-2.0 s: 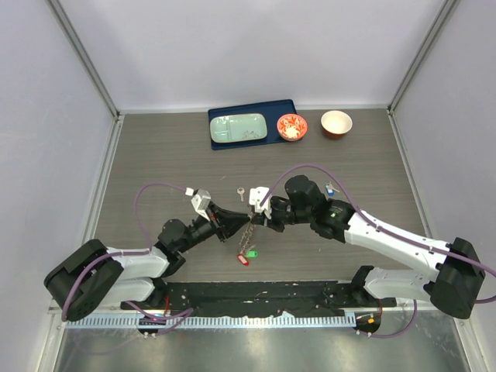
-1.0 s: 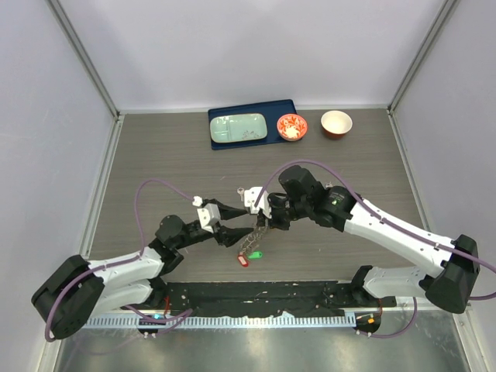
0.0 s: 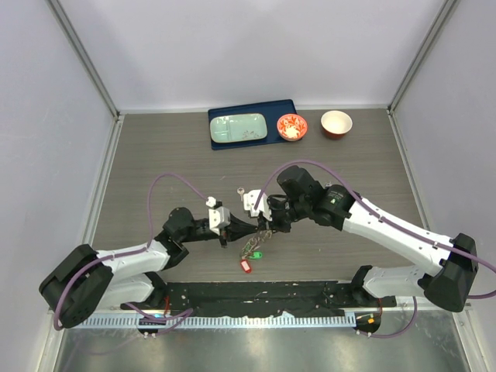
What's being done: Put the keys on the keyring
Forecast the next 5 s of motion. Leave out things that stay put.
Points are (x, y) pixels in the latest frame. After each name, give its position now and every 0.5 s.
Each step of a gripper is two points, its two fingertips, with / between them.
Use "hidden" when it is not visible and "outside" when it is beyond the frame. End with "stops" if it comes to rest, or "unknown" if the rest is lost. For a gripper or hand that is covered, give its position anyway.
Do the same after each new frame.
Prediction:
large metal keyring with tagged keys: (257, 241) (252, 238) (249, 234) (247, 236) (250, 243) (256, 244) (254, 245) (254, 246) (254, 245) (255, 243) (255, 241)
robot's left gripper: (257, 228)/(257, 228) (248, 219)/(248, 219) (245, 216)/(245, 217) (240, 209)/(243, 214) (228, 203)/(239, 217) (237, 208)/(248, 228) (250, 220)/(254, 234) (257, 223)/(258, 232) (258, 227)/(258, 233) (257, 228)/(257, 228) (254, 223)/(254, 223)
robot's right gripper: (259, 228)/(259, 228) (255, 223)/(255, 223) (250, 223)/(250, 223) (250, 228)/(250, 228) (254, 228)/(254, 228) (256, 227)/(256, 227) (256, 229)/(256, 229) (256, 230)/(256, 230) (259, 230)/(259, 230) (261, 228)/(261, 228) (262, 227)/(262, 227)

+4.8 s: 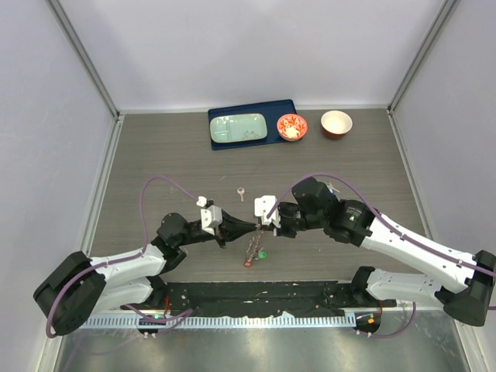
large metal keyring with tagged keys: (255, 242) (255, 238) (254, 234) (260, 235) (268, 224) (275, 203) (270, 207) (272, 225) (274, 231) stops
robot's left gripper: (255, 225)/(255, 225) (252, 219)/(252, 220) (249, 215)/(249, 215) (245, 206)/(250, 213) (231, 194)/(248, 207) (220, 198)/(241, 209) (217, 199)/(238, 209) (221, 207)/(241, 215) (224, 211)/(245, 219) (232, 213)/(252, 221) (239, 214)/(258, 226)
robot's right gripper: (262, 226)/(262, 226) (260, 225)/(260, 225) (258, 220)/(258, 220) (267, 219)/(267, 219) (278, 204)/(278, 204) (287, 184)/(287, 184) (277, 194)/(277, 194) (276, 239)/(276, 238) (281, 229)/(295, 223) (301, 225)/(312, 224) (301, 229)/(309, 228)

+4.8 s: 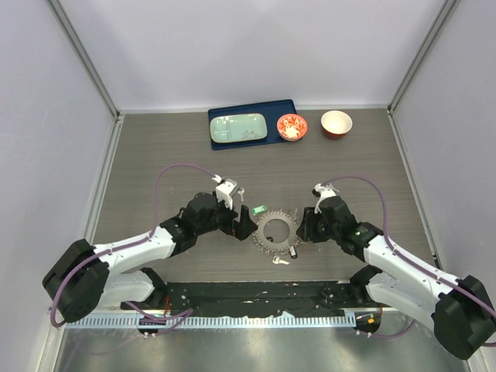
large metal keyring with tagged keys: (276, 231) (276, 231) (276, 231) (256, 233) (255, 233) (255, 233) (255, 233) (254, 233) (257, 233) (261, 236) (264, 241)
robot's left gripper: (238, 214)/(257, 226) (240, 209)/(258, 224) (234, 211)/(253, 227) (231, 208)/(250, 224) (223, 205)/(244, 219) (221, 203)/(242, 217) (220, 202)/(242, 217) (221, 202)/(242, 217) (225, 205)/(243, 225) (245, 216)/(252, 239) (260, 224)/(261, 234)
robot's right gripper: (298, 232)/(306, 231) (300, 228)/(308, 227) (294, 232)/(302, 232) (269, 242)/(277, 240) (277, 231)/(281, 228) (279, 232)/(282, 229) (277, 234)/(280, 230) (277, 233)/(277, 233) (272, 226)/(272, 226) (266, 228)/(266, 228) (265, 232)/(265, 232)

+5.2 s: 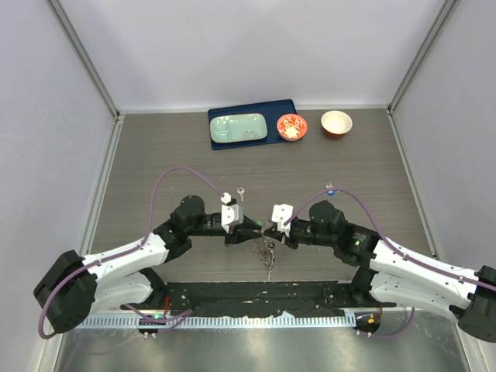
large metal keyring with tagged keys: (264, 242) (262, 243) (253, 242) (250, 241) (252, 243) (252, 246) stops
robot's left gripper: (262, 229)/(262, 235) (263, 233)/(263, 234) (253, 236)/(253, 236) (254, 234)/(254, 234) (254, 232)/(254, 233) (251, 237)/(251, 237) (251, 236)/(251, 237) (247, 232)/(248, 237) (242, 227)/(245, 236) (245, 228)/(248, 236) (249, 234)/(250, 241)
robot's right gripper: (264, 232)/(264, 232) (265, 233)/(265, 233) (266, 230)/(272, 213) (263, 238)/(266, 224) (258, 238)/(260, 225) (254, 238)/(255, 229) (251, 239)/(251, 234) (250, 236)/(250, 236) (253, 237)/(253, 237) stops

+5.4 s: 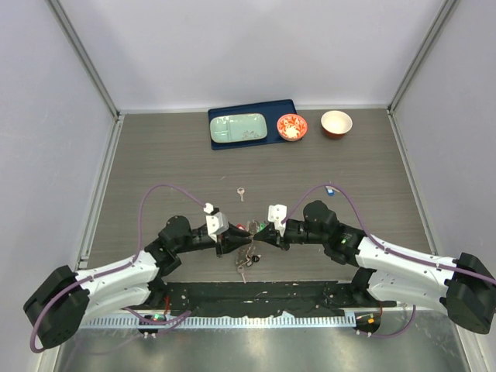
large metal keyring with tagged keys: (248, 245) (248, 245) (242, 235) (224, 234) (208, 237) (206, 237) (206, 237) (208, 236) (210, 236) (213, 235) (221, 239)
small silver key: (241, 194) (241, 194) (241, 194) (241, 194) (241, 194) (241, 194) (241, 194) (242, 194) (244, 194) (247, 194) (248, 213)
robot's left gripper: (250, 234)/(251, 239) (252, 237)/(252, 237) (244, 226)/(244, 227) (213, 223)/(213, 223) (203, 221)/(203, 222) (200, 220)/(200, 220) (200, 219)/(200, 220) (199, 219)/(199, 219) (200, 220)/(200, 221) (210, 225)/(210, 225) (224, 232)/(225, 232)
robot's right gripper: (254, 236)/(254, 236) (254, 236)/(254, 236) (256, 217)/(266, 197) (253, 190)/(269, 178) (241, 183)/(252, 178) (238, 189)/(245, 185) (239, 187)/(245, 184) (240, 189)/(243, 188) (243, 190)/(243, 190) (248, 188)/(248, 188) (254, 212)/(254, 212)

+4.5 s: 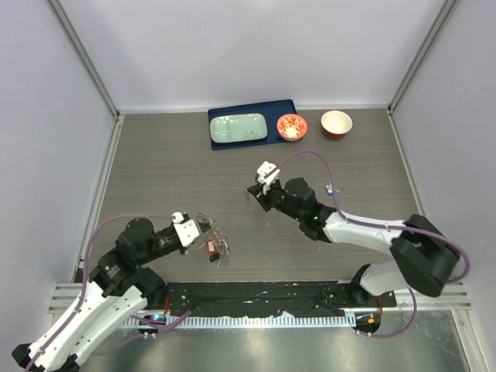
large metal keyring with tagged keys: (213, 235) (221, 239) (230, 243) (235, 240) stops
small silver key: (247, 195) (248, 214) (248, 234) (247, 235) (246, 233) (245, 233) (243, 234) stops
robot's left gripper: (210, 225)/(210, 225) (225, 232)/(225, 232) (230, 235)/(230, 235) (233, 228)/(233, 228) (233, 232)/(233, 232) (234, 233)/(234, 233) (234, 233)/(234, 233) (234, 232)/(234, 232) (234, 233)/(234, 233) (234, 230)/(234, 230) (234, 229)/(234, 229)
robot's right gripper: (249, 188)/(249, 188) (254, 215)/(254, 215) (251, 235)/(251, 235) (249, 233)/(249, 233) (247, 232)/(247, 232) (244, 233)/(244, 233) (243, 233)/(243, 233) (243, 231)/(243, 231) (247, 221)/(247, 221) (243, 226)/(243, 226) (244, 230)/(244, 230)

